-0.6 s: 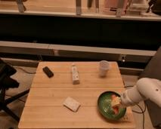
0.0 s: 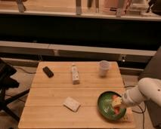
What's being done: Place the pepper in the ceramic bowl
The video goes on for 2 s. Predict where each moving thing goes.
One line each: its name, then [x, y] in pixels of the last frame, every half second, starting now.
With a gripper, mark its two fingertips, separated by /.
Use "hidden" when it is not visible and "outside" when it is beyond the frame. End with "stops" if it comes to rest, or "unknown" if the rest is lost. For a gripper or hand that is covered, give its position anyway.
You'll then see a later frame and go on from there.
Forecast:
red chili pepper: [116, 105] [117, 105] [116, 103] [112, 102] [110, 104]
robot's right gripper: [118, 108]/[117, 108] [120, 108]/[117, 108] [121, 105]/[109, 105] [124, 104]/[108, 105] [123, 105]/[111, 106]

